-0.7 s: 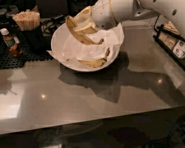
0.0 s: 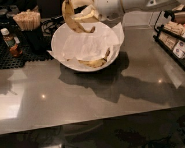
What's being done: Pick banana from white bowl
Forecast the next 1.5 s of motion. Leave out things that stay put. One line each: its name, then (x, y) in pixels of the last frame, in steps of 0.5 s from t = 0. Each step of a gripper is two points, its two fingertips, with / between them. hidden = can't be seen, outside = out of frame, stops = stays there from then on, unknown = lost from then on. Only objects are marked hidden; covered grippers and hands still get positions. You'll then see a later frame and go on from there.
brown-spotted banana: (73, 20) (73, 32) (71, 42) (69, 48)
robot gripper: (72, 17)/(71, 2) (71, 32)/(70, 16) (68, 44)/(68, 28) (65, 51)/(66, 35)

